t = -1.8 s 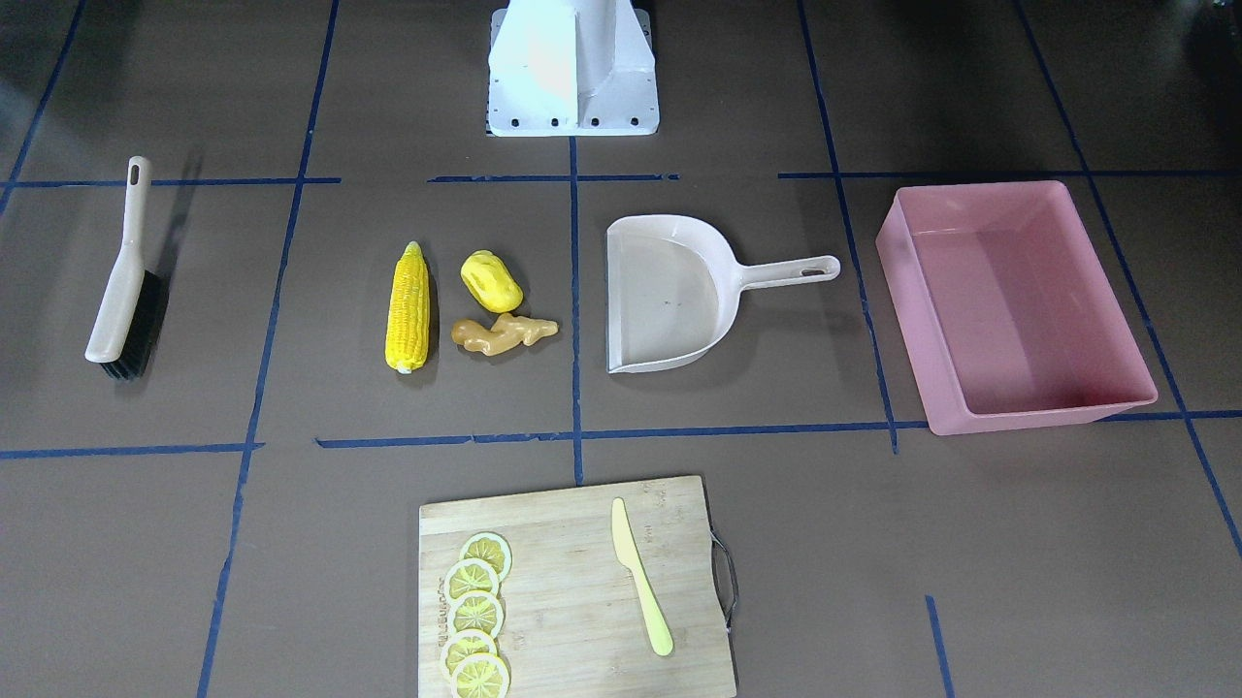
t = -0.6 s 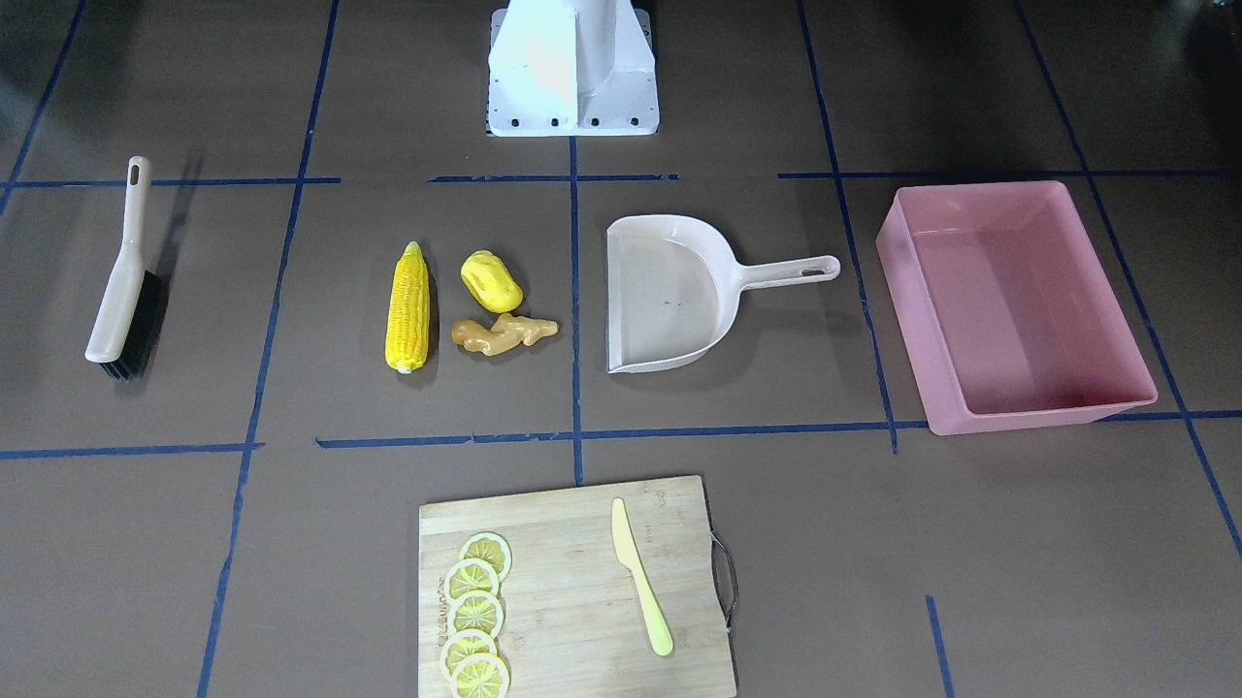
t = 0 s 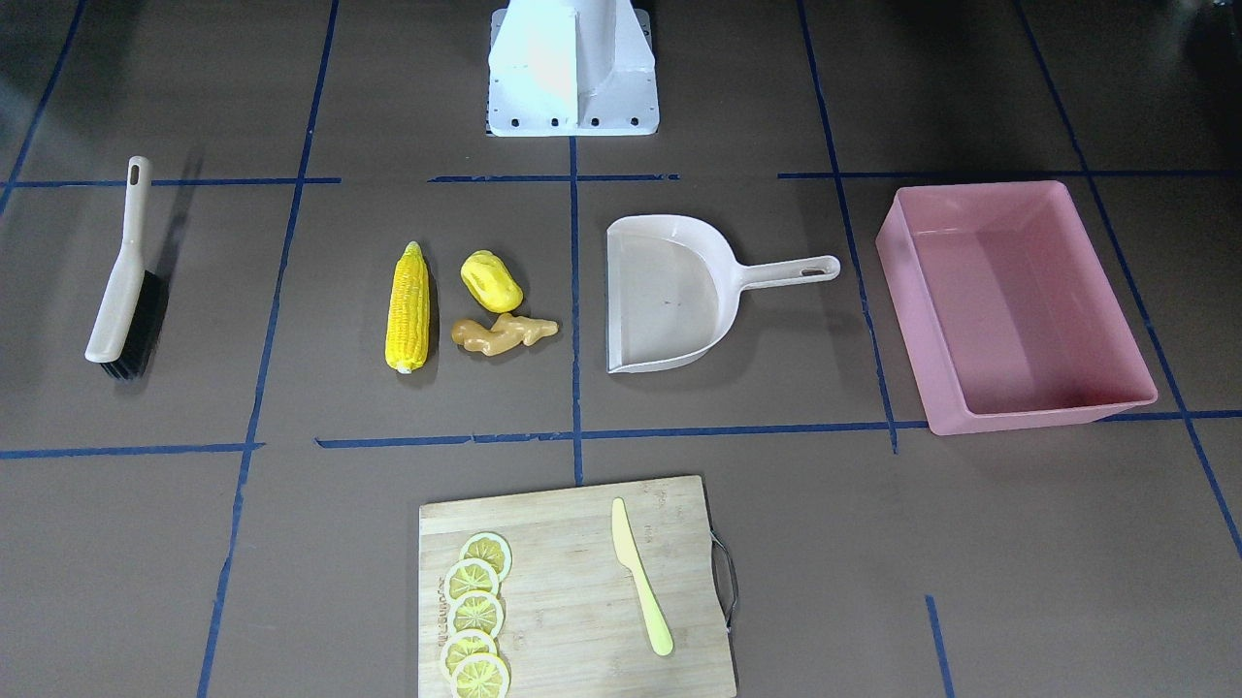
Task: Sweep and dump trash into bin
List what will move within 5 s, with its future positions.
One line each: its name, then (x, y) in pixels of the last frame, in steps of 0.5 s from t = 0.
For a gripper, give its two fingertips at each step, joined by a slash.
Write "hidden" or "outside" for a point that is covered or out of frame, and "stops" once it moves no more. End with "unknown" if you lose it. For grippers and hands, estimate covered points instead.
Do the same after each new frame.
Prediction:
robot's left gripper: outside outside outside (1216, 303)/(1133, 268) (1077, 302)/(1006, 252) (961, 286)/(906, 228) (860, 275)/(819, 211) (812, 282)/(785, 219) (803, 304)/(783, 245) (779, 304)/(764, 246) (775, 310)/(764, 252)

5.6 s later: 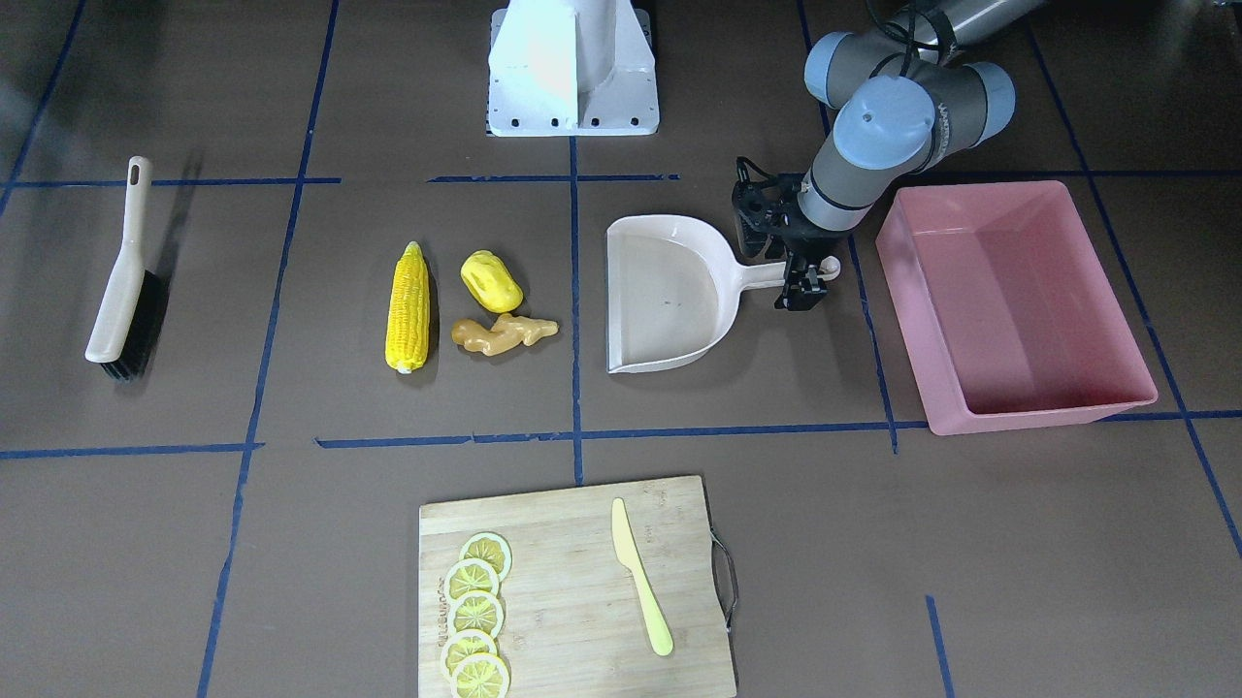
robot's left gripper: (782, 313)/(772, 263) (783, 305)/(778, 280) (780, 298)/(776, 279) (779, 296)/(775, 276) (780, 287)/(775, 267) (783, 289)/(779, 269) (785, 290)/(780, 270) (785, 291)/(780, 271) (786, 293)/(781, 273) (783, 295)/(778, 275) (792, 310)/(786, 291)
robot's right gripper: outside outside outside outside (49, 278)/outside (113, 244)/(43, 236) (178, 233)/(109, 225) (184, 228)/(116, 220) (166, 226)/(127, 221) (158, 220)/(139, 218) (175, 212)/(156, 210)

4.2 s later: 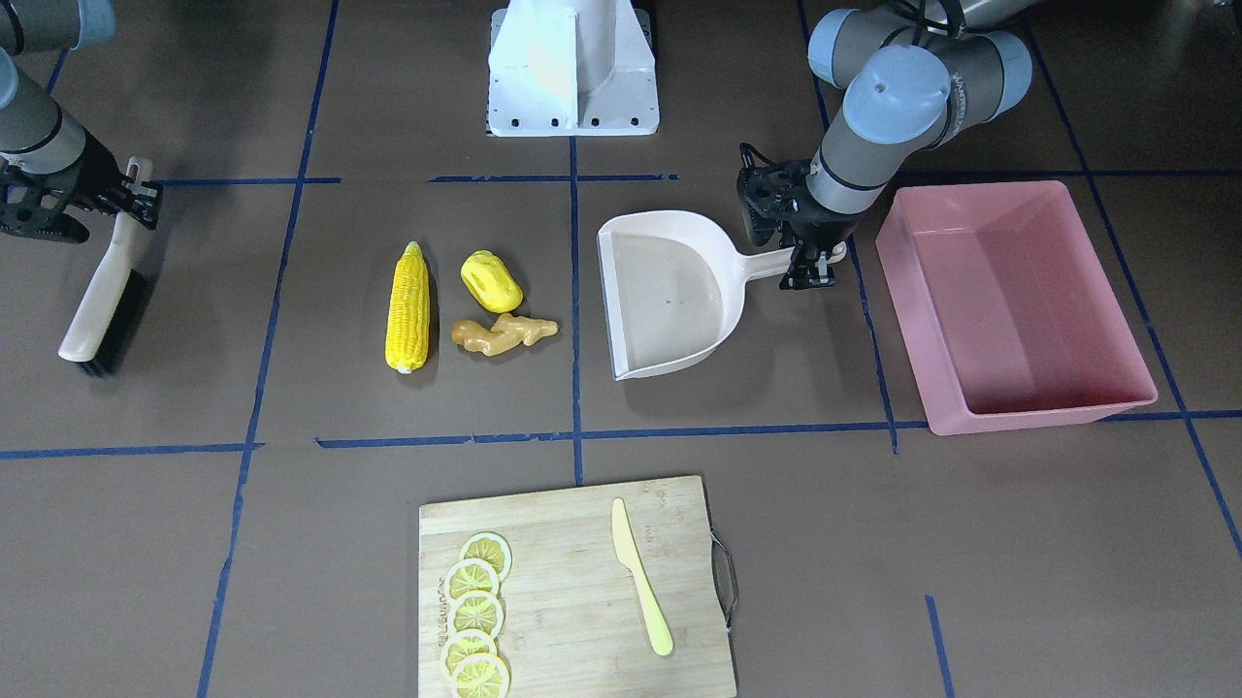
white hand brush with black bristles: (109, 289) (126, 286) (142, 283) (165, 283) (195, 286) (245, 284) (300, 280) (325, 276) (340, 273) (345, 269) (364, 269)
white dustpan: (681, 289) (673, 293) (666, 297) (658, 295) (650, 287) (647, 285) (646, 285) stops
robot's left gripper: (786, 293)/(781, 273) (782, 301)/(777, 282) (788, 307)/(781, 287) (759, 286)/(755, 266) (752, 282)/(748, 263) (750, 284)/(746, 265) (751, 286)/(747, 267) stops
robot's right gripper: (157, 225)/(135, 222) (165, 216)/(146, 214) (185, 210)/(166, 209) (203, 210)/(185, 210) (229, 214)/(210, 214) (285, 204)/(265, 204) (327, 205)/(307, 205) (350, 203)/(330, 204) (355, 201)/(335, 202) (357, 200)/(337, 200) (370, 199)/(350, 200)

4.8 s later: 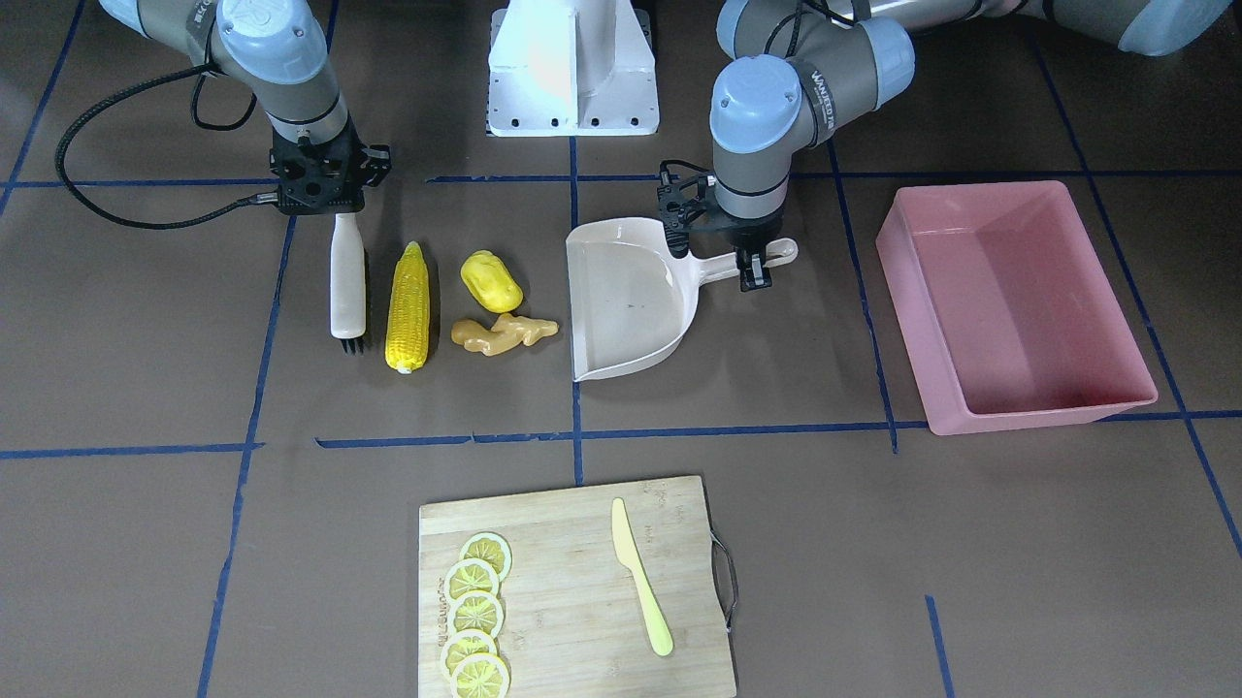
white hand brush with black bristles: (347, 268) (384, 270) (421, 272) (459, 271) (500, 267) (533, 266) (562, 266) (578, 269) (579, 274) (574, 280) (569, 286)
yellow corn cob: (408, 310) (435, 306) (463, 301) (496, 297) (535, 293) (566, 292) (594, 291) (610, 294) stops
yellow lemon-like lump: (491, 281) (499, 278) (506, 275) (527, 269) (563, 258) (594, 252) (622, 248) (627, 244) (628, 245) stops
ginger root: (503, 334) (522, 330) (541, 326) (568, 322) (604, 317) (624, 312) (640, 308) (652, 301) stops
robot's right gripper: (362, 197)/(342, 198) (386, 212)/(366, 213) (422, 211)/(402, 212) (464, 207)/(446, 208) (501, 199)/(483, 201) (539, 202)/(521, 204) (560, 200)/(542, 202) (577, 206)/(559, 208) (585, 205)/(566, 207) (579, 211)/(561, 213) (575, 216)/(556, 218)

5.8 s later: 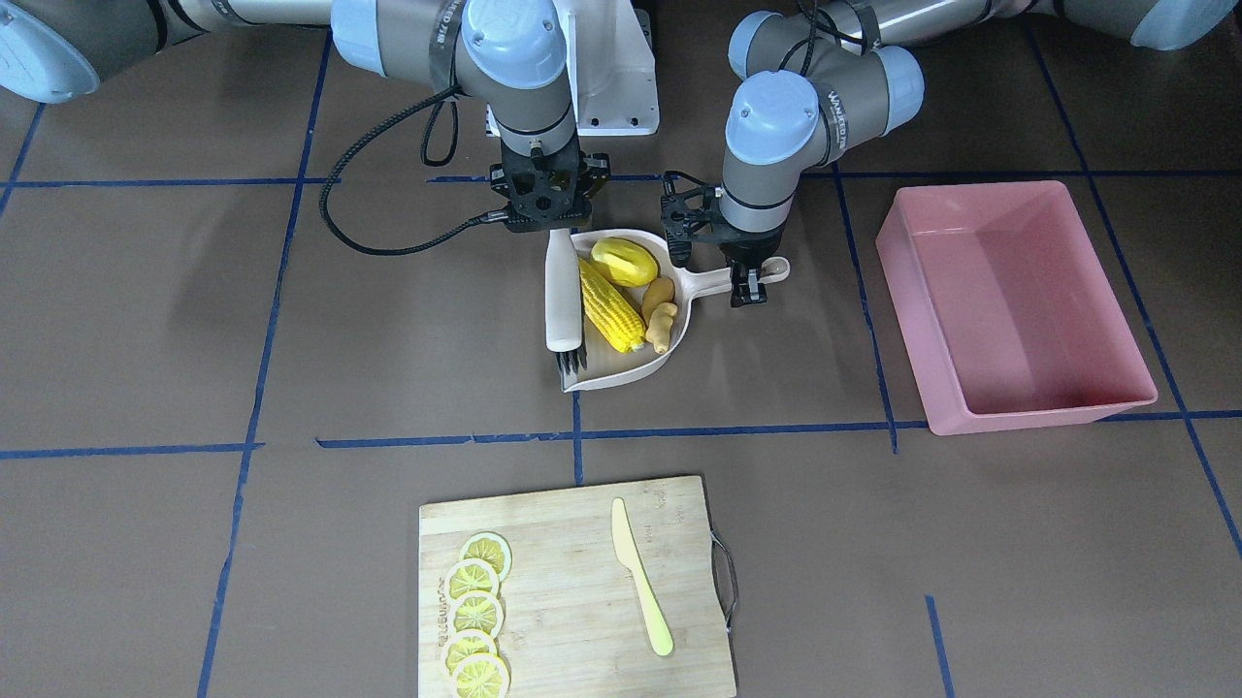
white hand brush with black bristles: (563, 287) (508, 288) (454, 290) (393, 286) (304, 261) (215, 235) (175, 229) (161, 232) (148, 235) (136, 242) (125, 248)
white dustpan: (631, 304) (625, 299) (620, 293) (625, 286) (679, 273) (733, 260) (835, 247) (961, 234) (1077, 224) (1120, 230) (1163, 236)
yellow corn cob: (609, 306) (600, 298) (590, 290) (593, 281) (647, 268) (701, 255) (800, 242) (921, 230) (1033, 220) (1077, 227) (1121, 234)
yellow lemon-like lump: (623, 262) (617, 255) (611, 248) (615, 239) (668, 222) (720, 205) (815, 192) (932, 179) (1040, 170) (1083, 177) (1126, 185)
ginger root: (658, 314) (654, 310) (650, 306) (658, 299) (718, 283) (779, 267) (882, 254) (1006, 243) (1120, 233) (1164, 236) (1209, 239)
robot's left gripper: (737, 311)/(733, 292) (729, 304)/(725, 284) (713, 295)/(709, 274) (727, 300)/(722, 279) (782, 306)/(775, 284) (847, 270)/(837, 247) (967, 216)/(955, 194) (1105, 201)/(1090, 179) (1220, 212)/(1204, 189) outside outside
robot's right gripper: (572, 213)/(552, 215) (541, 212)/(520, 215) (516, 219)/(495, 221) (431, 202)/(409, 203) (314, 153)/(289, 154) (221, 145)/(196, 146) (203, 150)/(178, 151) (182, 155)/(156, 157) (178, 157)/(152, 159) (173, 159)/(148, 161) (161, 164)/(135, 166)

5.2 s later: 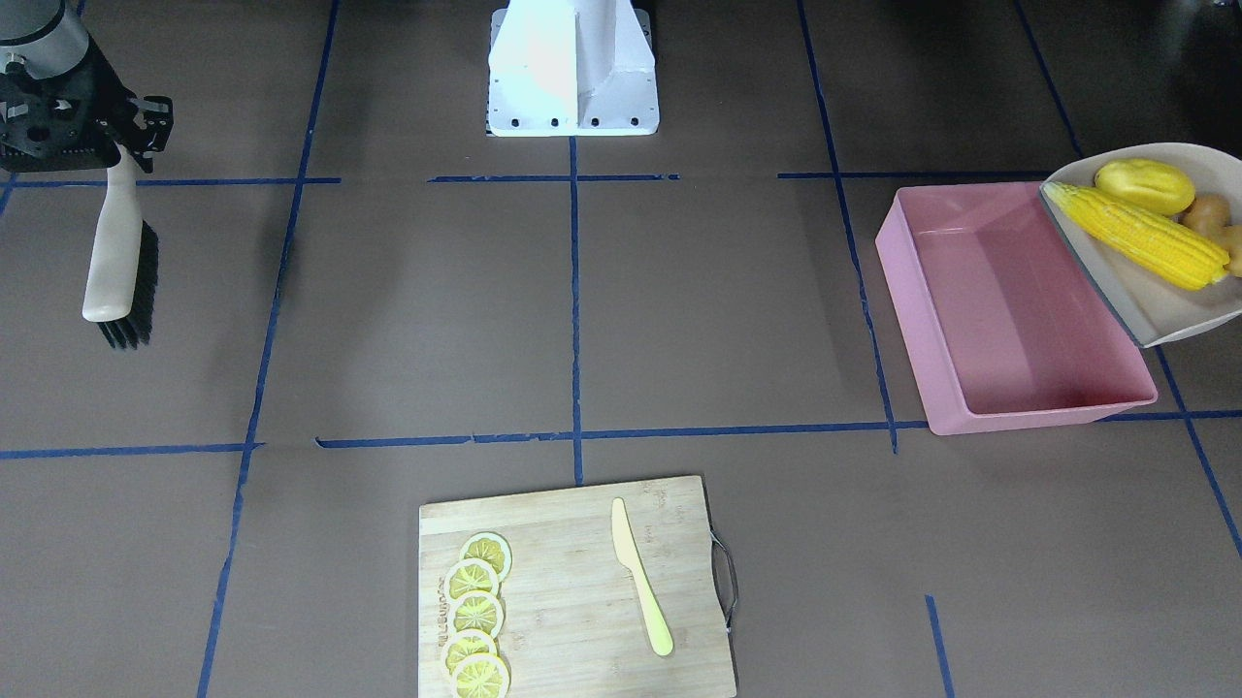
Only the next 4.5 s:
white hand brush with black bristles: (120, 250) (108, 241) (98, 236) (96, 240) (93, 243) (90, 252) (85, 279) (80, 306) stops
white dustpan: (1180, 239) (1194, 247) (1204, 251) (1208, 250) (1212, 248) (1212, 246) (1198, 244) (1184, 242) (1133, 230) (1096, 221)
yellow corn cob: (1139, 237) (1145, 254) (1130, 274) (1068, 302) (1007, 329) (959, 351) stops
yellow lemon-like lump: (1143, 188) (1151, 198) (1136, 209) (1070, 222) (1004, 235) (953, 244) stops
ginger root: (1226, 240) (1231, 247) (1217, 263) (1162, 300) (1106, 336) (1063, 365) stops
robot's left gripper: outside outside outside outside outside outside outside outside outside outside/(1234, 190)
robot's right gripper: (150, 168)/(124, 169) (132, 161)/(106, 163) (127, 158)/(102, 159) (123, 170)/(99, 172) (124, 171)/(100, 173) (116, 176)/(93, 178) (111, 218)/(88, 219) (121, 230)/(100, 230) stops

